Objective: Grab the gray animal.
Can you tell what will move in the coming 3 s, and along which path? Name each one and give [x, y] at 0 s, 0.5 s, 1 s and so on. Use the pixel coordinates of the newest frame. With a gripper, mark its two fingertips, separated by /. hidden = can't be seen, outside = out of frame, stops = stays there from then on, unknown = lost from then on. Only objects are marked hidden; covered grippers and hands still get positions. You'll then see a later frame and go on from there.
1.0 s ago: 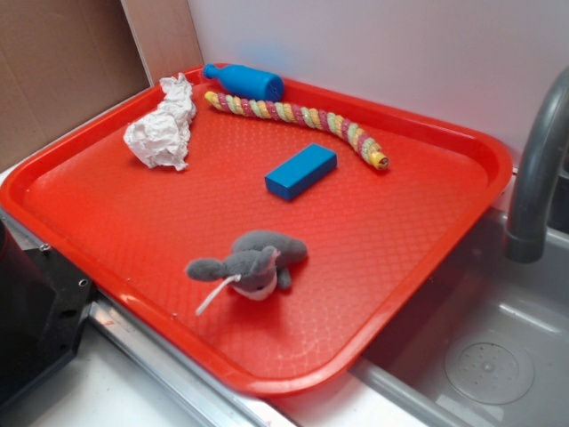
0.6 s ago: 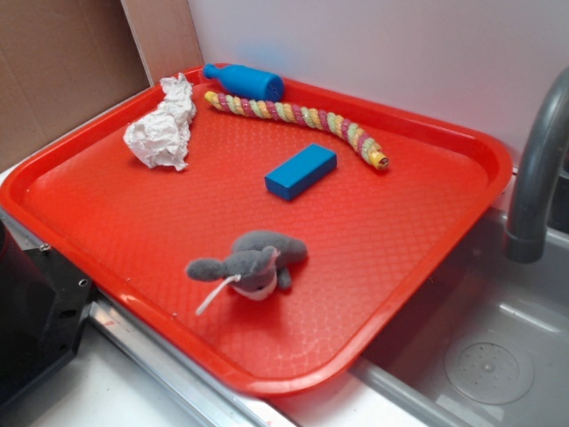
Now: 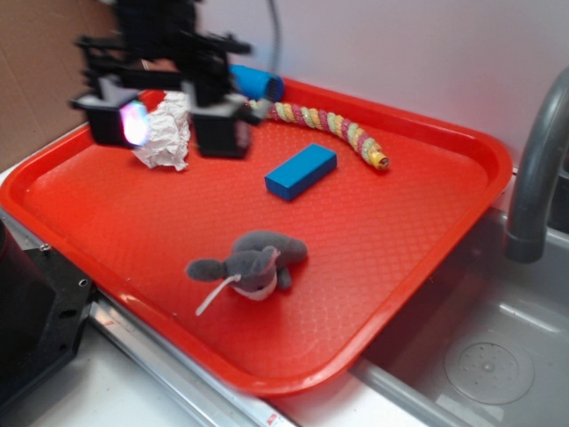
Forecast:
gray plush animal: [255, 262] [255, 262] [255, 262] [256, 263] [239, 232] [191, 150] [144, 68]
black robot gripper: [123, 139]/[219, 149] [151, 154]/[248, 165] [195, 199]/[290, 211] [232, 239]/[317, 262] [225, 209]/[302, 235] [177, 122]/[252, 148] [130, 34]/[201, 61]

